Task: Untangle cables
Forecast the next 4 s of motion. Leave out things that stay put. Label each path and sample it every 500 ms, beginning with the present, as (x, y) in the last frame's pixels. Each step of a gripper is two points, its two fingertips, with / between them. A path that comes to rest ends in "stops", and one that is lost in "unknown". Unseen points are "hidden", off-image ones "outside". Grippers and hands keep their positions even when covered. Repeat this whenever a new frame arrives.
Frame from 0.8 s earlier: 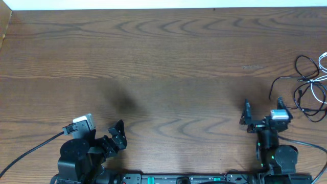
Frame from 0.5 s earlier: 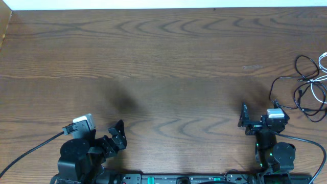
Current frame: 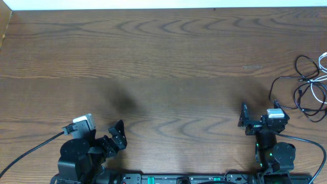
robot's left gripper: (96, 128)/(122, 121) (96, 128)/(122, 121) (90, 118)/(115, 111) (89, 100)/(114, 97) (92, 101)/(117, 99) (95, 105)/(120, 102) stops

